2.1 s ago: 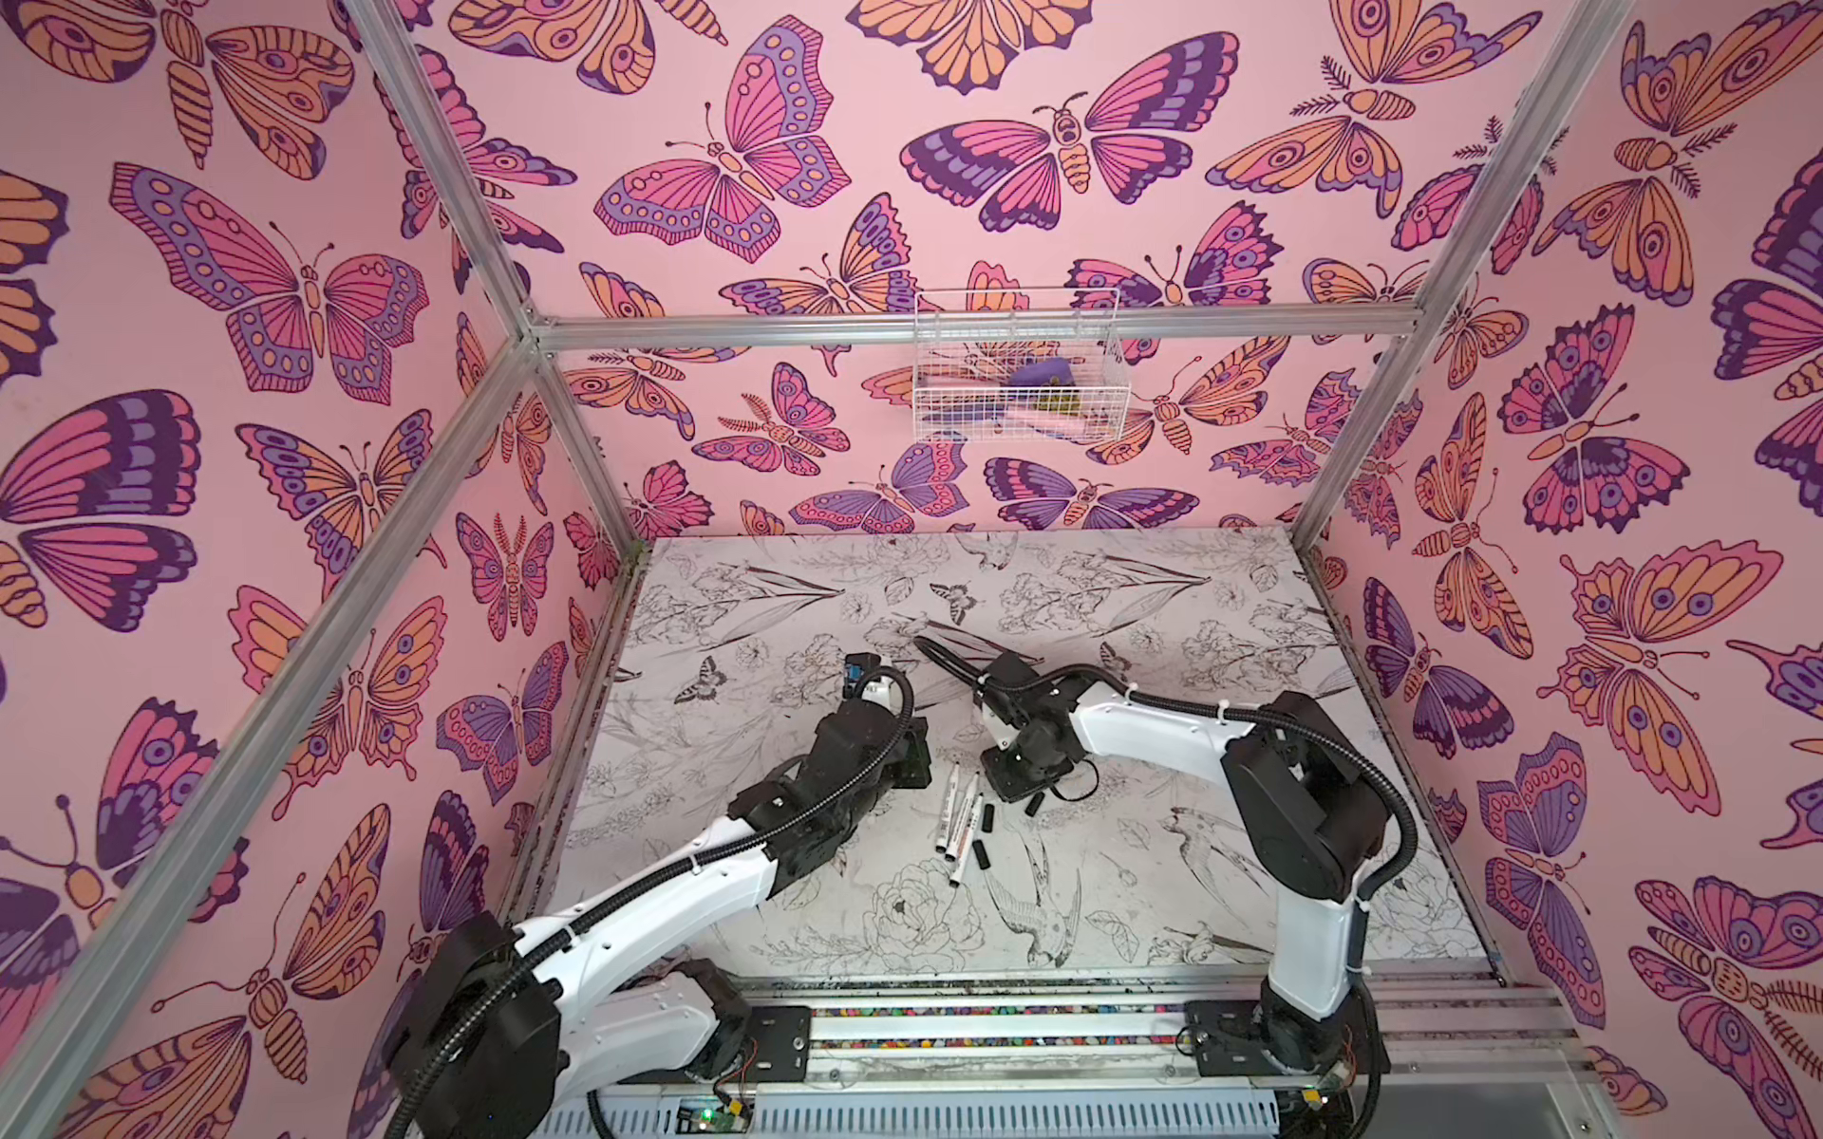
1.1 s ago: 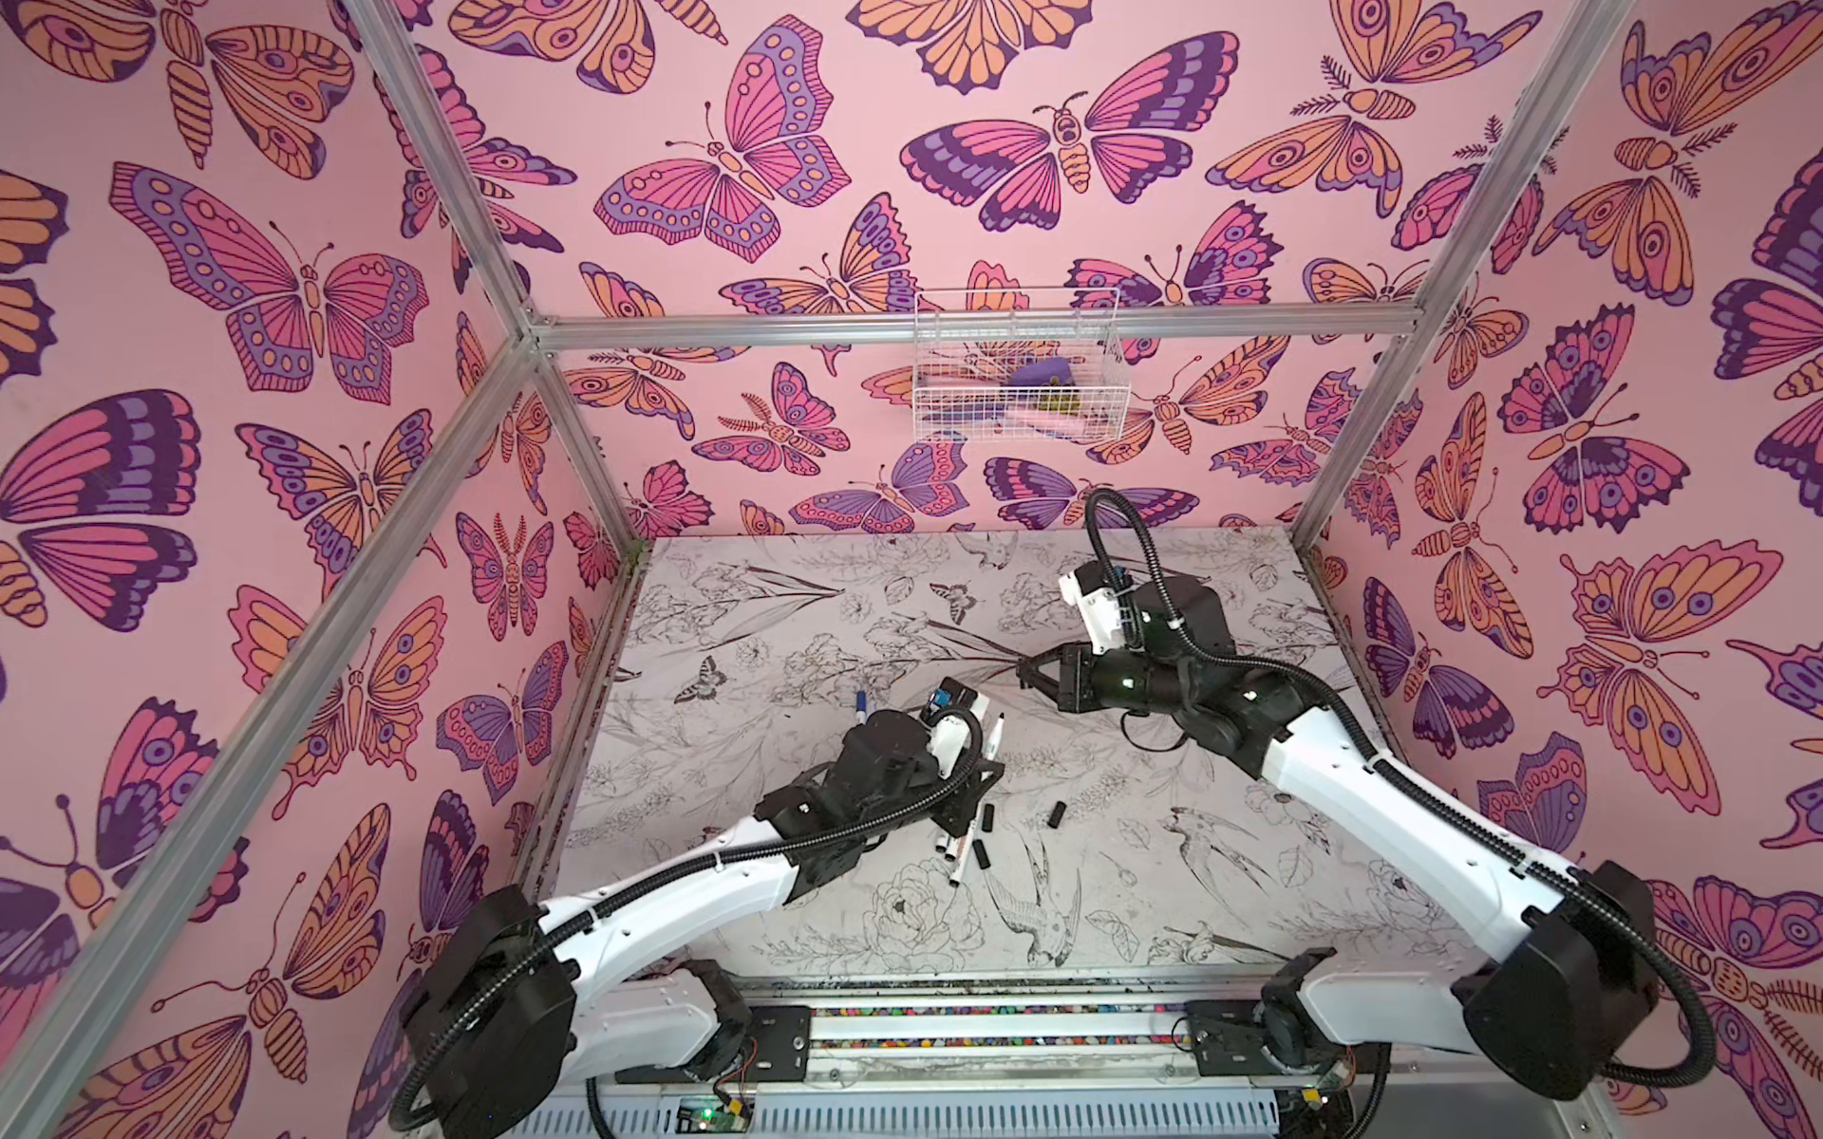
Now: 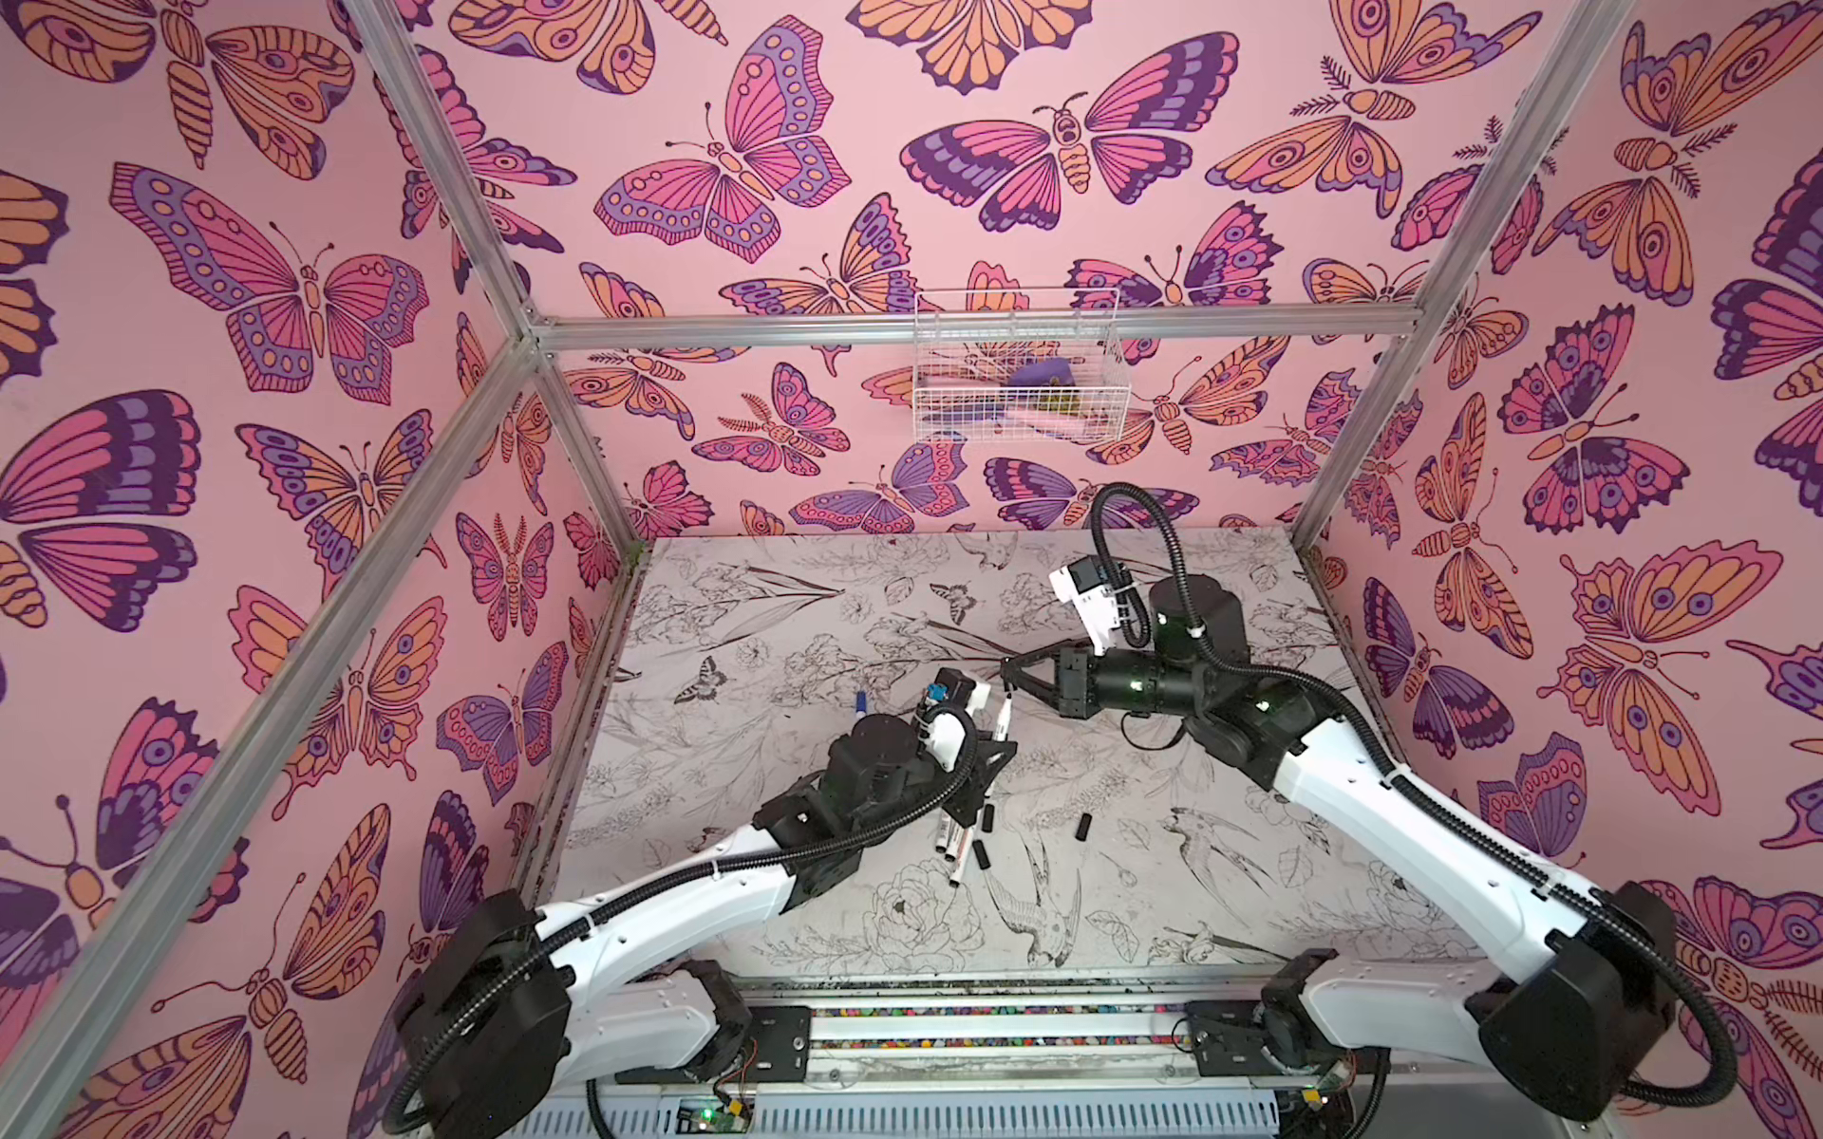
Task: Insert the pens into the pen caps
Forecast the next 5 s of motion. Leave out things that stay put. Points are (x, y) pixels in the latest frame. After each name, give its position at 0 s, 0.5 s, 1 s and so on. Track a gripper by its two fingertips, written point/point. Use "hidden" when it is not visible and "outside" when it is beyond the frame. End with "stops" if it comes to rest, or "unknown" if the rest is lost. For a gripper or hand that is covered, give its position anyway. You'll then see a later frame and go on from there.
white marker pen: (994, 746) (996, 744) (999, 741) (1009, 731) (1002, 718) (998, 711) (1000, 717) (1000, 720) (1009, 691) (1007, 679) (1006, 662)
black pen cap: (1008, 678) (1007, 681) (1006, 682) (1010, 676) (1011, 663) (1013, 658) (1017, 666) (1017, 669) (1028, 642) (1024, 628) (1023, 606)
black pen cap: (1082, 826) (1100, 832) (1118, 838) (1138, 842) (1154, 845) (1170, 849) stops
left gripper: (991, 740)/(1017, 749) (993, 739)/(1018, 746) (996, 735)/(1021, 741) (1004, 723)/(1029, 729) (996, 707)/(1020, 712) (995, 693)/(1019, 702) (998, 694)/(1024, 702) (999, 692)/(1025, 701) (1009, 665)/(1032, 673) (1007, 655)/(1029, 664) (1008, 634)/(1033, 641)
right gripper: (1003, 666)/(1006, 678) (1001, 671)/(1004, 682) (1001, 674)/(1003, 685) (1005, 668)/(1007, 679) (1008, 671)/(1011, 687) (1015, 667)/(1016, 694) (1014, 653)/(1015, 675) (1007, 643)/(1009, 658) (1019, 613)/(1022, 628) (1018, 597)/(1021, 612) (1015, 575)/(1017, 587)

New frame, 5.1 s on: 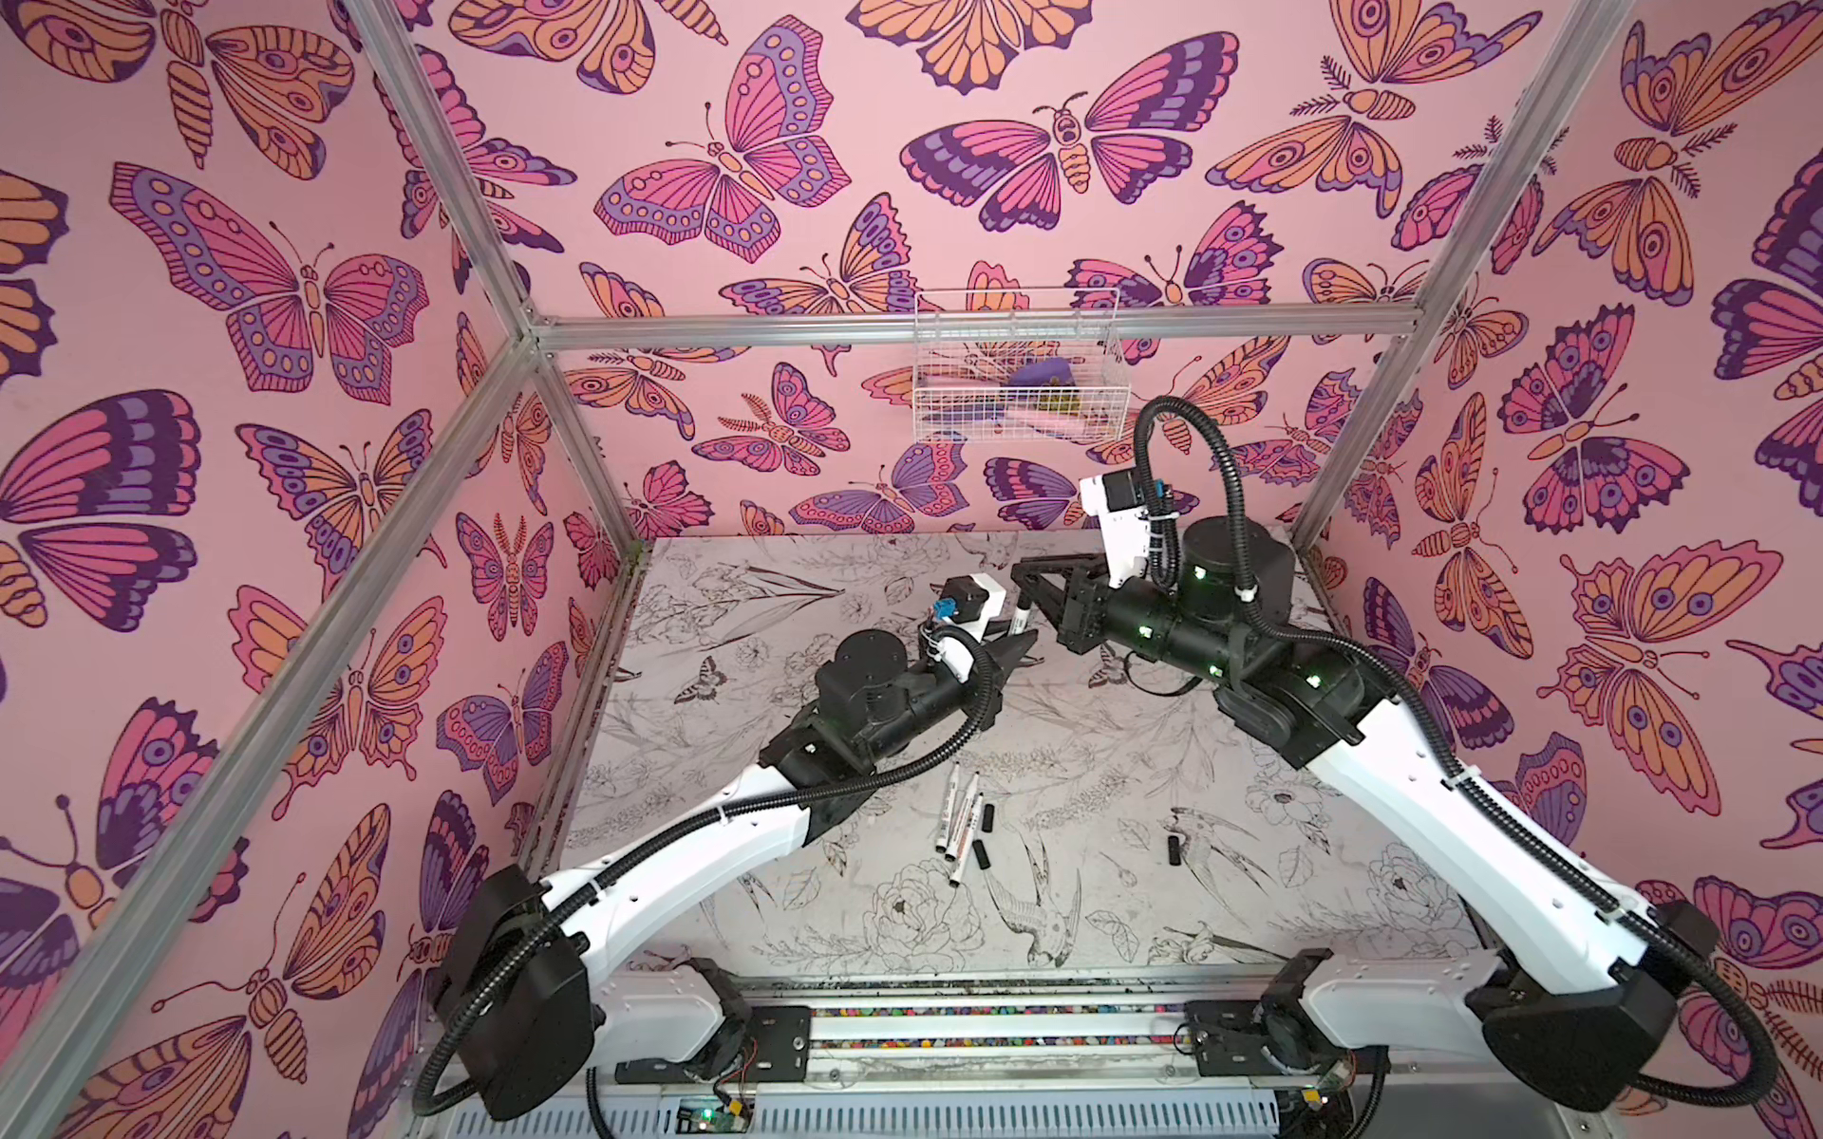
white marker pen: (1006, 658) (997, 665) (997, 681) (992, 695) (998, 693) (997, 703) (977, 729) (919, 743) (861, 757) (827, 766) (829, 766)
black pen cap: (1023, 601) (1014, 614) (1014, 636) (1014, 654) (1017, 658) (1016, 664) (1011, 689) hidden hidden hidden hidden
left gripper: (1008, 629)/(1034, 635) (997, 648)/(1022, 657) (994, 676)/(1016, 685) (987, 696)/(1005, 710) (990, 693)/(1009, 707) (995, 693)/(1020, 704) (973, 722)/(999, 732) (912, 743)/(936, 748) (851, 765)/(872, 765) (814, 777)/(836, 773) (821, 777)/(853, 771)
right gripper: (1014, 569)/(1017, 581) (1003, 591)/(1009, 606) (1006, 617)/(1011, 634) (1008, 644)/(1011, 661) (1008, 646)/(1014, 663) (1004, 642)/(1010, 655) (1003, 668)/(1009, 677) (1022, 664)/(1026, 673) (1040, 660)/(1044, 669) (1052, 660)/(1054, 669) (1054, 669)/(1057, 678)

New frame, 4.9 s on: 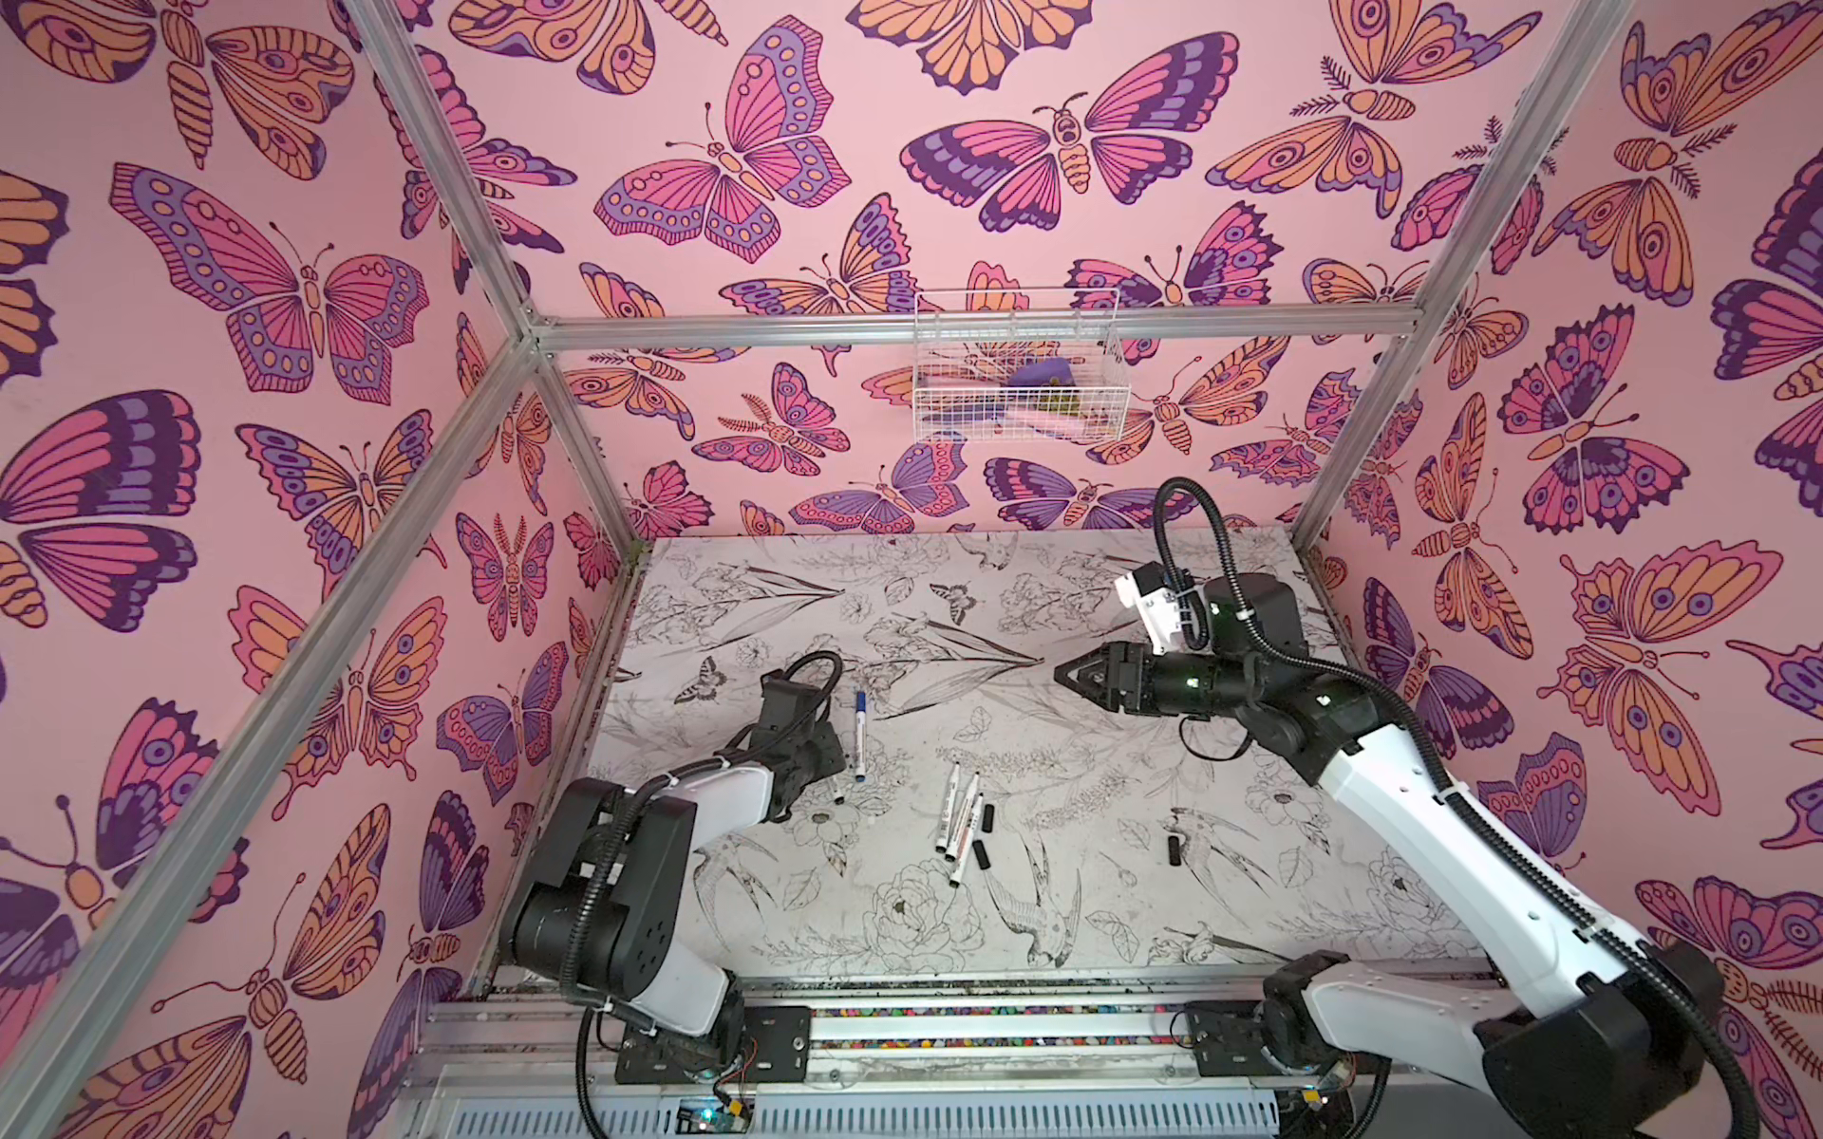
white marker pen: (949, 806) (949, 806) (946, 806) (943, 806) (955, 767) (971, 718) (981, 729) (989, 737) stops
left gripper: (809, 775)/(843, 766) (869, 789)/(892, 789) (897, 800)/(920, 802) (926, 812)/(948, 815) (945, 768)/(966, 773) (963, 709)/(980, 718) (975, 711)/(993, 721) (986, 712)/(1004, 724) (991, 715)/(1011, 727) stops
right gripper: (1054, 669)/(1057, 678) (1054, 669)/(1057, 678) (1057, 670)/(1059, 679) (1059, 672)/(1062, 680) (1053, 680)/(1055, 688) (1045, 689)/(1045, 698) (1015, 683)/(1015, 693) (991, 678)/(991, 689) stops

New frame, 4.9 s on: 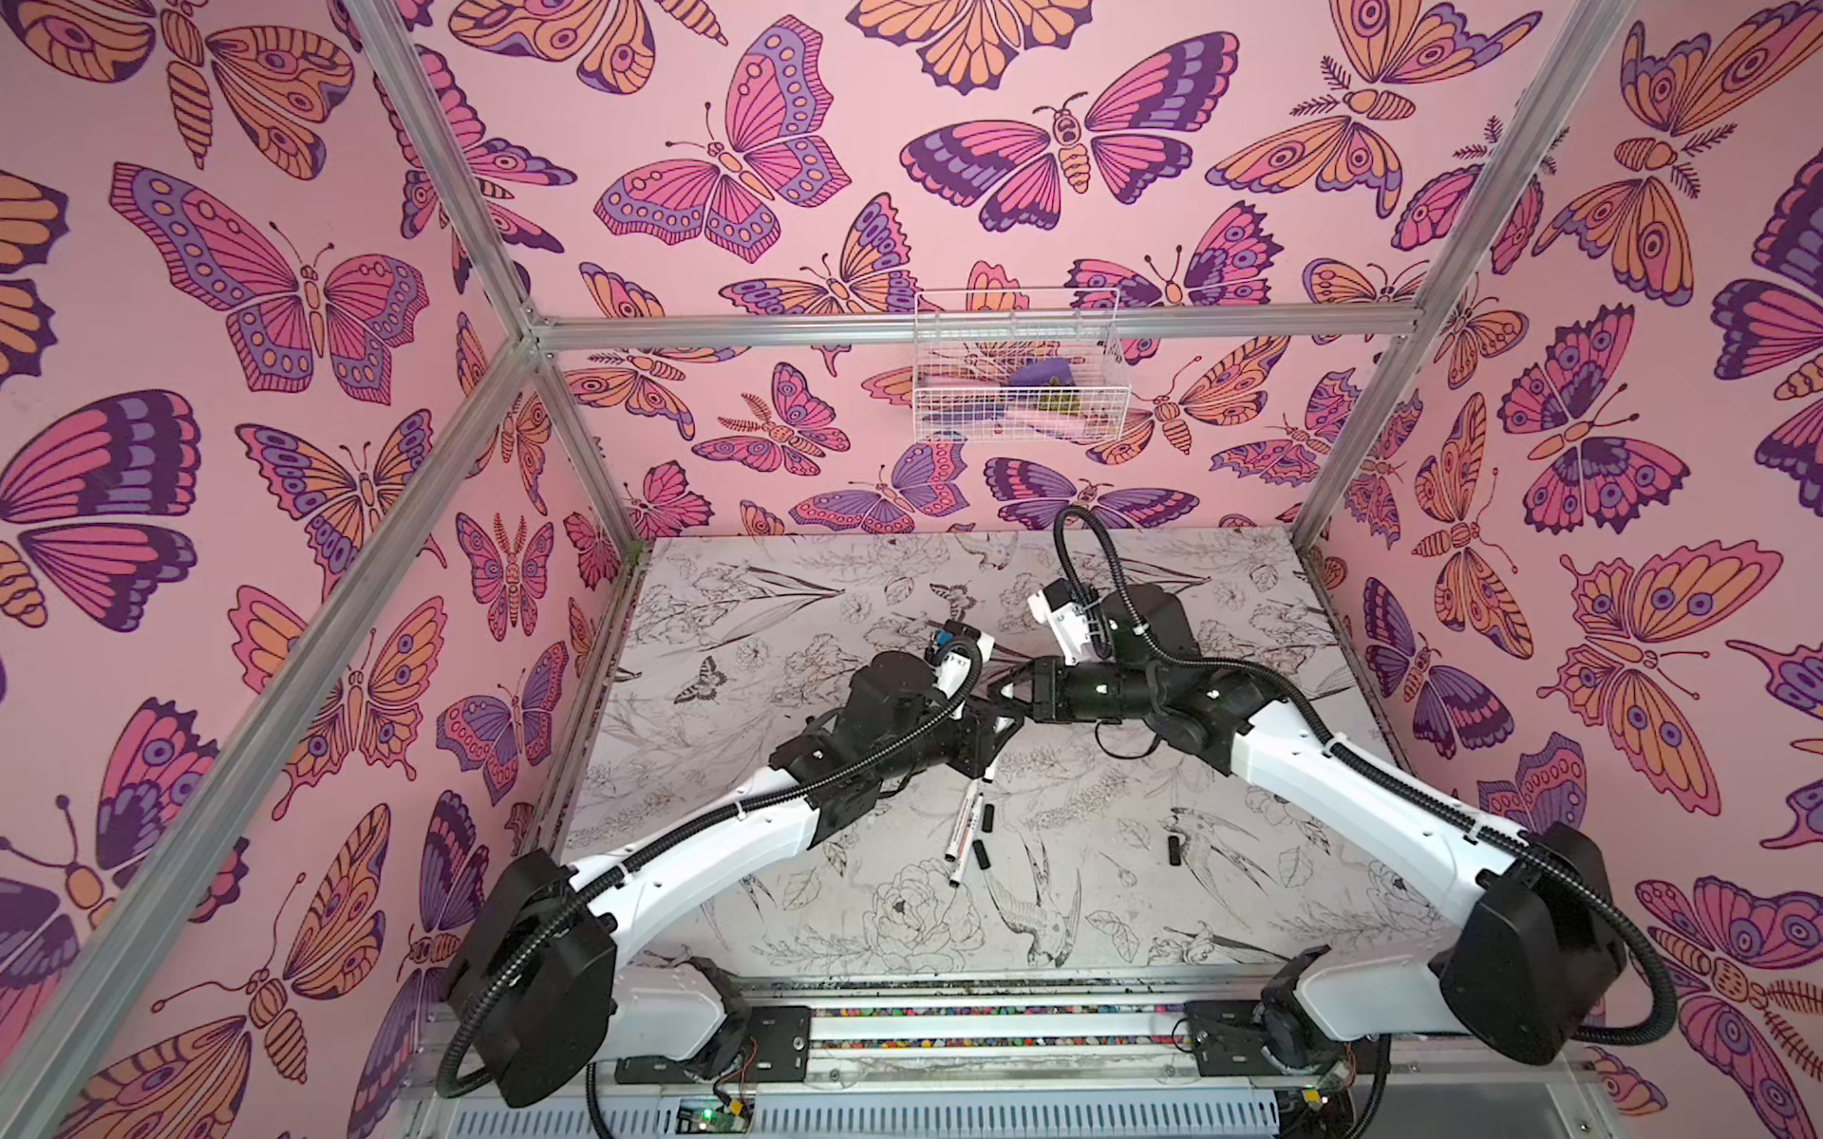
white marker pen: (997, 732) (1000, 729) (1002, 731) (990, 726) (981, 725) (980, 726) (985, 731) (998, 741) (1029, 757) stops
black pen cap: (1174, 849) (1174, 849) (1174, 849) (1174, 849) (1174, 849) (1174, 849) (1152, 786) (1109, 701) (1049, 689) stops
left gripper: (997, 712)/(1023, 720) (1000, 712)/(1025, 723) (1002, 712)/(1028, 723) (988, 716)/(1012, 725) (978, 720)/(1001, 728) (977, 720)/(1000, 729) (982, 725)/(1005, 734) (994, 736)/(1017, 745) (1023, 757)/(1046, 769) stops
right gripper: (988, 681)/(991, 692) (994, 675)/(997, 686) (994, 677)/(997, 688) (1067, 678)/(1072, 687) (1148, 797)/(1162, 805) (1164, 838)/(1181, 847) (1144, 772)/(1155, 783) (1106, 683)/(1109, 697) (1046, 669)/(1048, 680) stops

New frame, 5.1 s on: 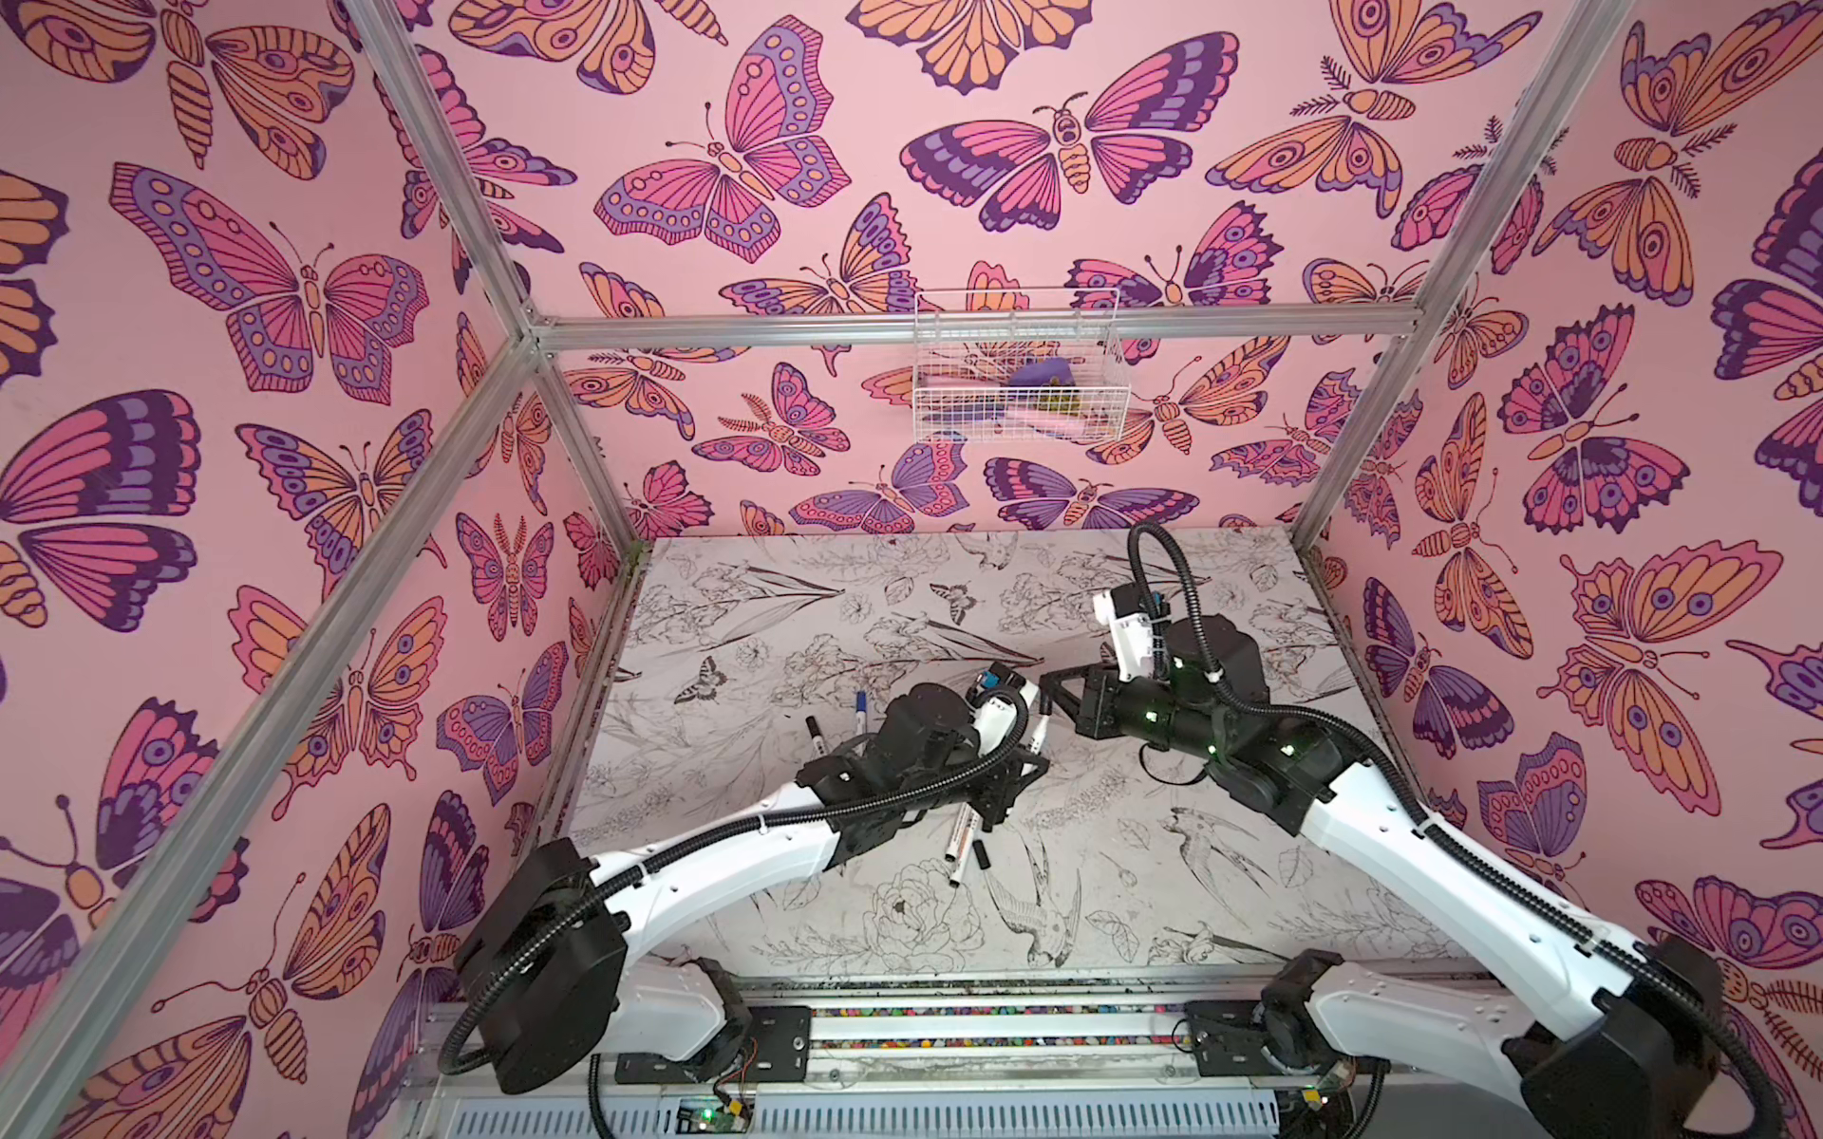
white marker pen: (1031, 755) (1031, 755) (1034, 755) (1034, 753) (1032, 747) (1023, 723) (1011, 712) (1011, 727) (1012, 730) (1019, 727) (1028, 702)
black pen cap: (1045, 698) (1048, 698) (1051, 700) (1049, 704) (1047, 700) (1040, 674) (1031, 662) (1031, 678) (1031, 682) (1041, 681) (1051, 654)
left gripper: (1025, 755)/(1048, 766) (1025, 755)/(1048, 766) (1028, 755)/(1051, 766) (1028, 753)/(1053, 762) (1027, 742)/(1053, 753) (1021, 710)/(1047, 718) (1015, 695)/(1040, 701) (1017, 706)/(1043, 715) (1017, 707)/(1042, 716) (1021, 707)/(1041, 718) (1028, 682)/(1051, 691)
right gripper: (1040, 678)/(1043, 689) (1045, 675)/(1048, 686) (1048, 681)/(1051, 692) (1046, 684)/(1049, 696) (1045, 681)/(1048, 692) (1042, 659)/(1044, 672) (1036, 662)/(1036, 678) (1019, 644)/(1022, 655) (1020, 648)/(1023, 659) (1032, 646)/(1035, 658) (1036, 617)/(1039, 628)

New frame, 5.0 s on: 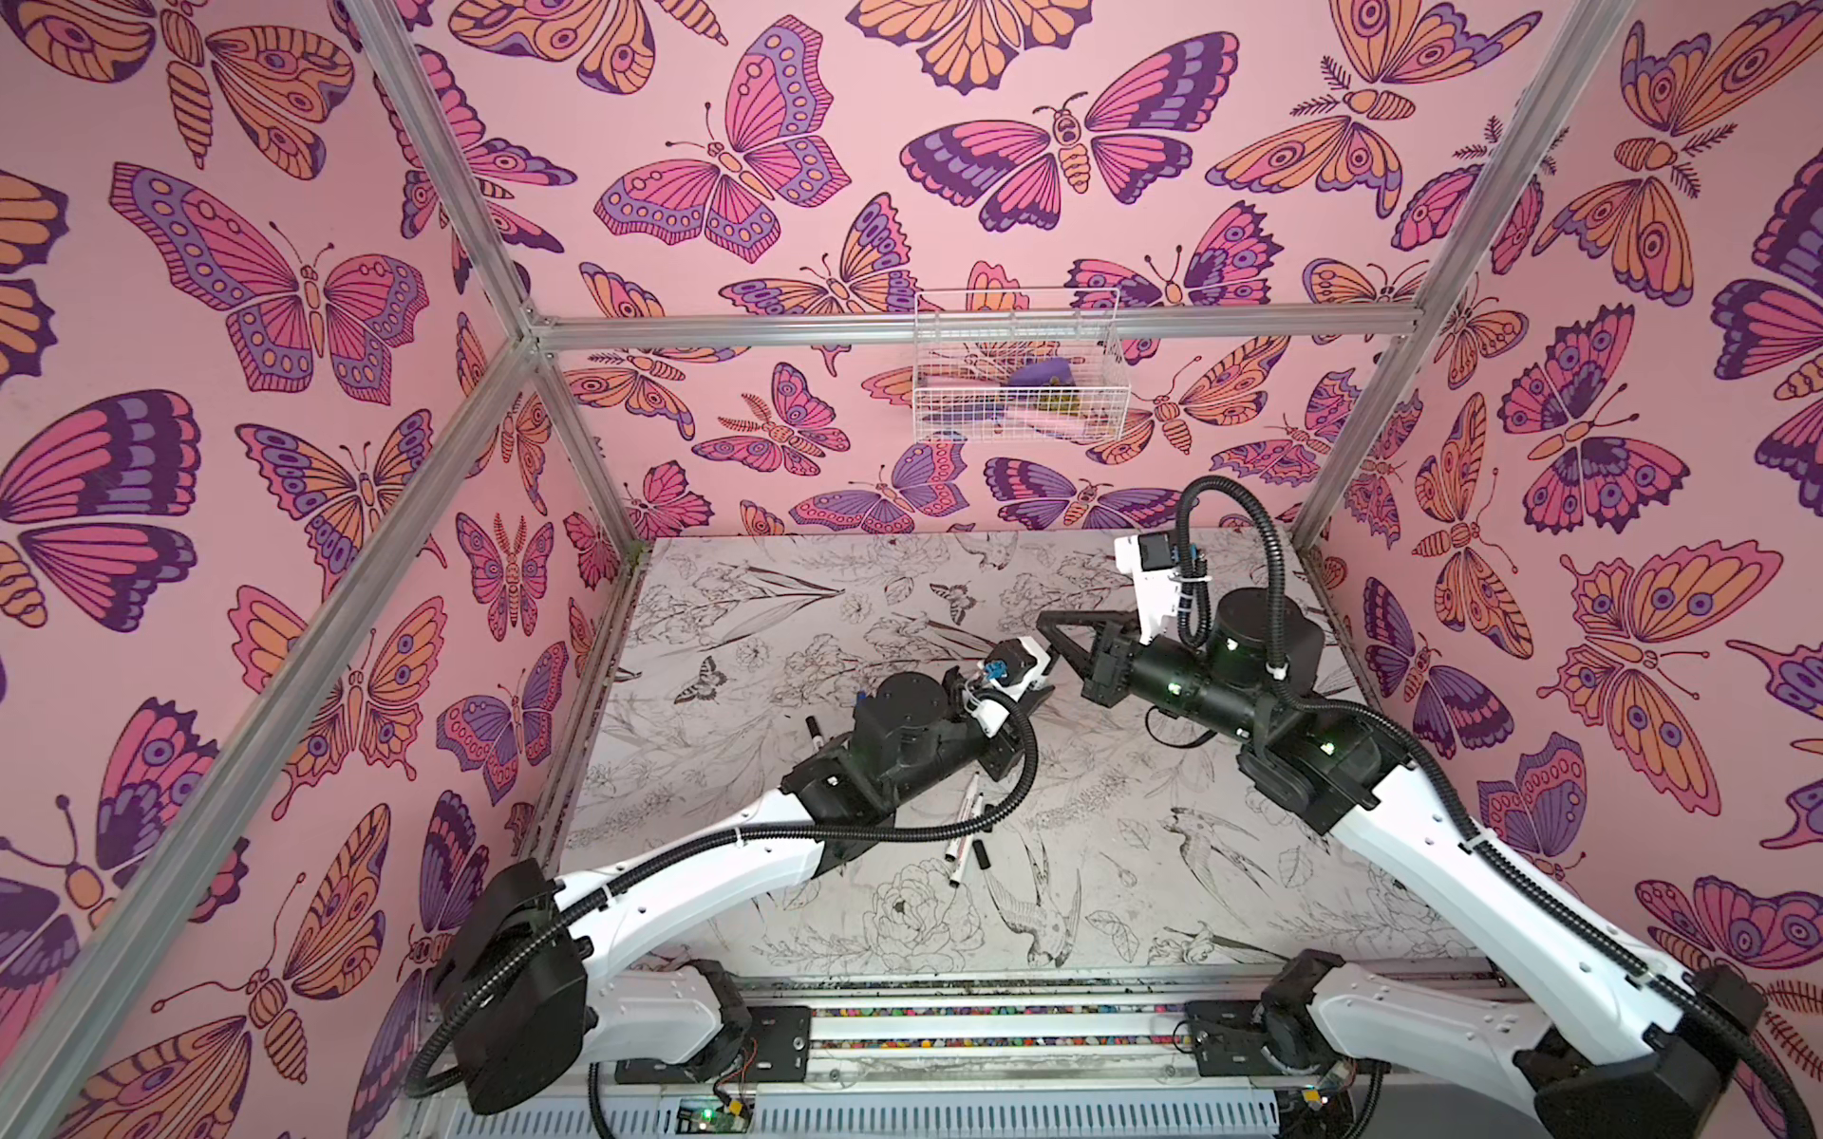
white marker pen: (1028, 700) (1039, 710) (1053, 714) (1026, 750) (957, 737) (837, 770) (800, 781) (812, 777) hidden (812, 777) (812, 777)
black pen cap: (1051, 652) (1062, 660) (1073, 663) (1043, 702) (988, 675) hidden hidden hidden hidden (798, 729) (798, 729)
left gripper: (1028, 681)/(1051, 689) (1042, 687)/(1066, 697) (1056, 692)/(1081, 700) (1029, 734)/(1057, 743) (953, 727)/(978, 730) (830, 773)/(851, 768) (788, 791)/(814, 780) (818, 790)/(852, 780) (886, 804)/(913, 803) (942, 830)/(965, 835) (946, 831)/(963, 837)
right gripper: (1037, 615)/(1040, 626) (1055, 646)/(1058, 660) (1075, 681)/(1078, 698) stops

